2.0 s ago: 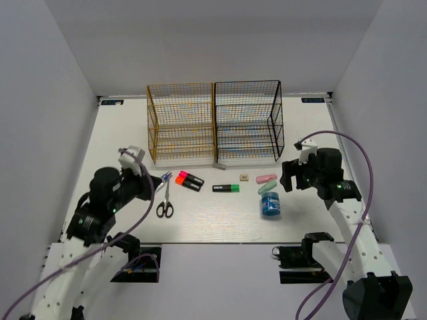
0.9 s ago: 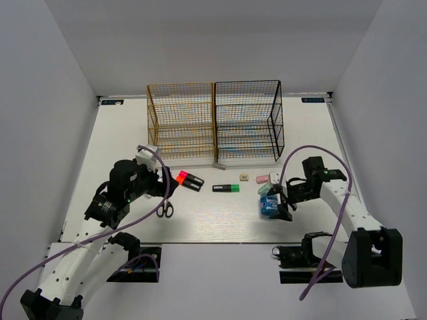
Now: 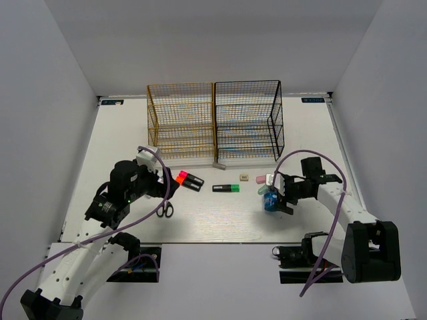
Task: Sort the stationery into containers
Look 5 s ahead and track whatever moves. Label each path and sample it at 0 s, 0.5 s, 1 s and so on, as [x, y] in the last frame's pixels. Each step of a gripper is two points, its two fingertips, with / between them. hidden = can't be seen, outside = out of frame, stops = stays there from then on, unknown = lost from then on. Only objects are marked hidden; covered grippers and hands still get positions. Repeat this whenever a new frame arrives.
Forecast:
blue jar: [272, 201] [269, 182] [268, 87] [261, 83] [258, 84] hidden hidden [254, 116] [248, 119] stops
robot's left gripper: [160, 177]/[178, 183] [160, 177]/[178, 183] [160, 178]/[179, 184] [161, 179]/[179, 185] [161, 180]/[179, 186] [161, 180]/[179, 186] [160, 179]/[179, 186] [168, 183]/[170, 184] [148, 191]/[167, 191] [150, 184]/[157, 186] [149, 186]/[158, 191]
robot's right gripper: [273, 208]/[273, 188] [270, 204]/[271, 188] [264, 92]/[281, 87] [256, 86]/[275, 85] [253, 87]/[271, 86] [251, 92]/[269, 91] [249, 94]/[266, 93] [249, 93]/[268, 93] [247, 138]/[260, 125] [253, 182]/[254, 177] [253, 183]/[255, 175]

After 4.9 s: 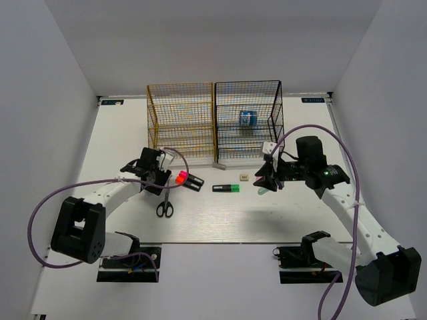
clear bottle with blue cap: [159, 185] [159, 183] [168, 149] [184, 112] [195, 88] [192, 88] hidden [188, 124] stops
robot's left gripper: [147, 183]/[158, 189] [152, 187]/[158, 190] [162, 155]/[169, 159] [176, 110]/[181, 117] [187, 83]/[189, 91] [182, 83]/[185, 90] [176, 82]/[183, 94] [181, 83]/[181, 83] [147, 192]/[158, 191] [152, 213]/[158, 212] [155, 213]/[161, 212]
robot's right gripper: [253, 183]/[254, 175] [255, 183]/[256, 175] [255, 180]/[255, 180] [255, 180]/[255, 180] [258, 178]/[258, 178] [261, 176]/[261, 176] [262, 175]/[262, 175] [260, 183]/[266, 167] [259, 181]/[265, 169] [263, 175]/[263, 174] [265, 174]/[265, 174]

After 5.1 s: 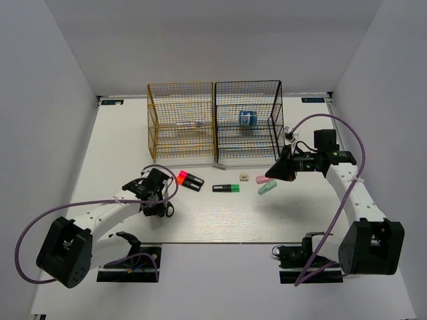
black-handled scissors: [165, 202] [174, 170] [181, 136] [192, 112] [189, 102] [185, 109] [185, 131] [185, 136] stops
robot's left gripper: [156, 213]/[160, 212] [159, 210]/[159, 210] [161, 145]/[161, 145] [175, 103]/[175, 103] [173, 99]/[173, 99] [166, 107]/[166, 107] [162, 108]/[163, 109] [161, 108]/[161, 108] [156, 152]/[172, 150] [165, 207]/[180, 200] [176, 195]/[187, 188]
robot's right gripper: [265, 174]/[265, 173] [267, 174]/[268, 172] [268, 173]/[269, 171] [267, 174]/[268, 172] [269, 173]/[270, 171] [269, 172]/[270, 171] [270, 172]/[271, 170] [269, 175]/[272, 169] [276, 147]/[276, 147] [281, 161]/[292, 153] [282, 159]/[282, 159]

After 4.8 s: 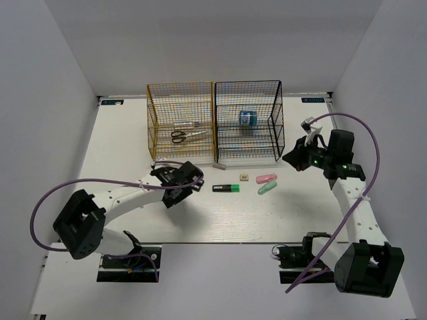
orange-capped highlighter: [187, 184] [187, 184] [187, 184] [186, 187] [182, 194] hidden hidden hidden hidden hidden [186, 147]
robot's left gripper: [172, 201]/[184, 193] [181, 189]/[191, 179] [179, 189]/[187, 181] [179, 189]/[187, 182] [176, 194]/[180, 191] [180, 172]/[185, 167] [177, 145]/[180, 140] [172, 143]/[174, 137] [171, 145]/[173, 139] [169, 146]/[172, 138] [174, 140]/[174, 140]

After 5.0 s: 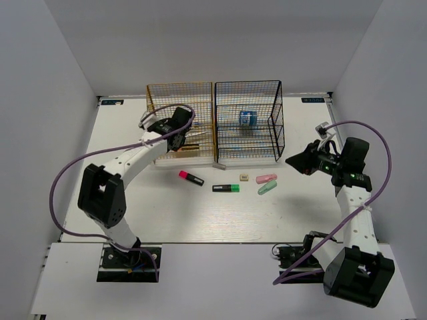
pink-capped highlighter: [191, 178] hidden hidden hidden [191, 178] [191, 178] [187, 184] [193, 155] [187, 136] [188, 144] [189, 151]
robot's left gripper: [175, 140]/[175, 140] [203, 181]/[203, 181] [200, 173]/[203, 185] [199, 179]/[198, 190] [199, 174]/[198, 185] [199, 177]/[198, 187] [196, 184]/[195, 189] [202, 156]/[203, 162] [195, 125]/[197, 131] [192, 127]/[195, 135] [192, 133]/[192, 133]
robot's right gripper: [286, 159]/[288, 158] [274, 169]/[274, 168] [268, 178]/[270, 171] [267, 180]/[269, 174] [267, 181]/[269, 175] [267, 181]/[269, 174] [268, 182]/[269, 175] [269, 178]/[269, 178] stops

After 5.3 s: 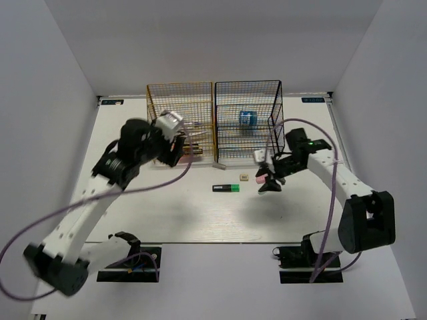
green-capped highlighter: [225, 188] [225, 188] [225, 188] [225, 187] [227, 190] hidden hidden hidden hidden [200, 149] [200, 149]
robot's left gripper: [171, 141]/[184, 152] [141, 187]/[162, 193] [139, 187]/[161, 193] [140, 187]/[161, 193] [139, 187]/[161, 192] [139, 187]/[161, 193] [139, 188]/[161, 193] [139, 188]/[161, 193] [149, 189]/[154, 191] [158, 190]/[166, 193] [176, 187]/[176, 187]
robot's right gripper: [258, 191]/[255, 177] [230, 183]/[231, 170] [231, 194]/[232, 178] [229, 192]/[230, 178] [229, 191]/[229, 186] [207, 158]/[207, 152] [197, 138]/[197, 132] [195, 133]/[195, 127] [195, 132]/[195, 132] [231, 159]/[231, 159] [246, 188]/[246, 188]

